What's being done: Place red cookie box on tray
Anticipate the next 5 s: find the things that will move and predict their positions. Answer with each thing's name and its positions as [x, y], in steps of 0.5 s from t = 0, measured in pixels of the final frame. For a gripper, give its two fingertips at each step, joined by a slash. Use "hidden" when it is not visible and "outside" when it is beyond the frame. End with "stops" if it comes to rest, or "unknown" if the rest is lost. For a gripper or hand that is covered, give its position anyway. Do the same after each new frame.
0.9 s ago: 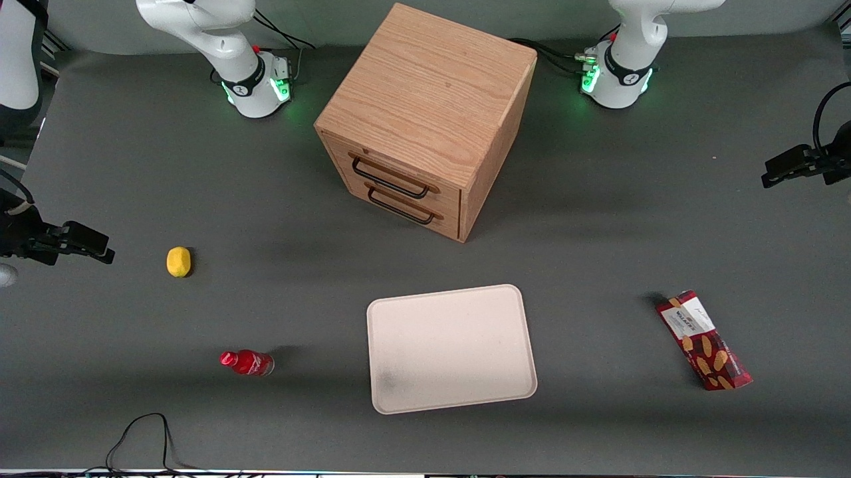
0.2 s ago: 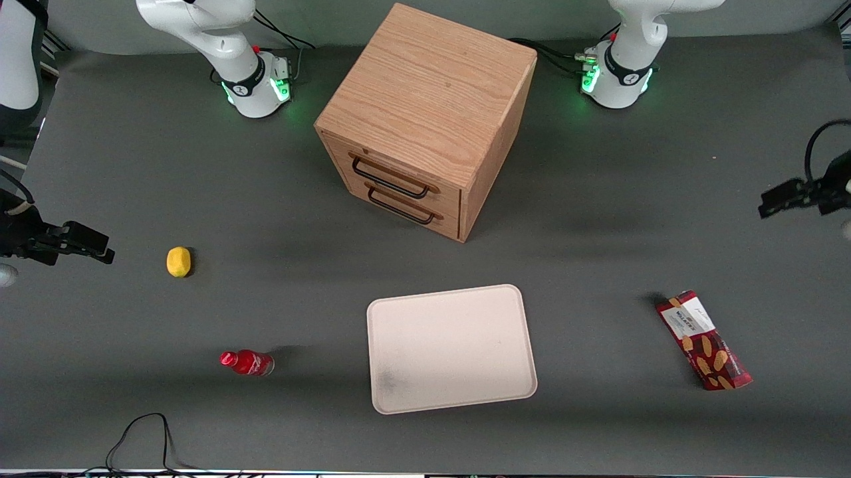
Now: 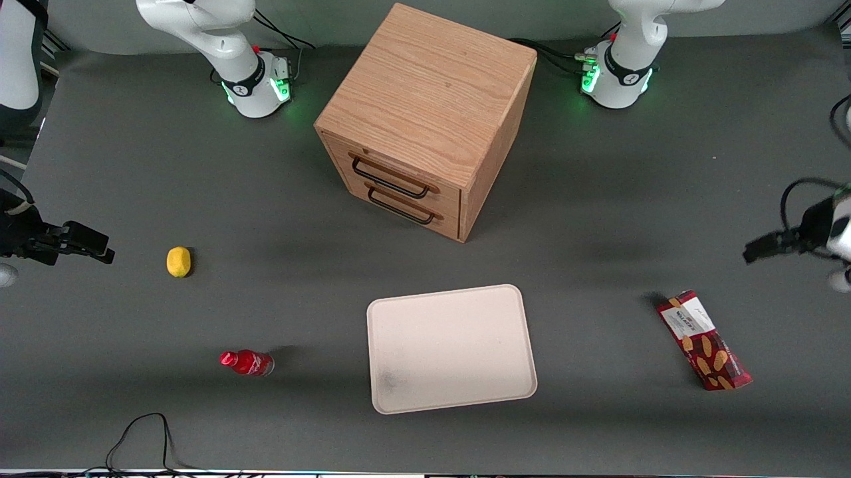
red cookie box: [703, 341] [703, 341] [704, 341] [706, 341] [704, 338] [648, 332] [552, 330] [515, 333] stops
gripper: [746, 261]/[794, 251] [717, 327]/[754, 311] [696, 346]/[727, 330] [697, 343]/[709, 336] [706, 339]/[708, 338] [643, 332]/[645, 332] [533, 327]/[536, 327] [509, 337]/[512, 337] [508, 336]/[514, 336] [496, 345]/[533, 339] [563, 297]/[612, 289]

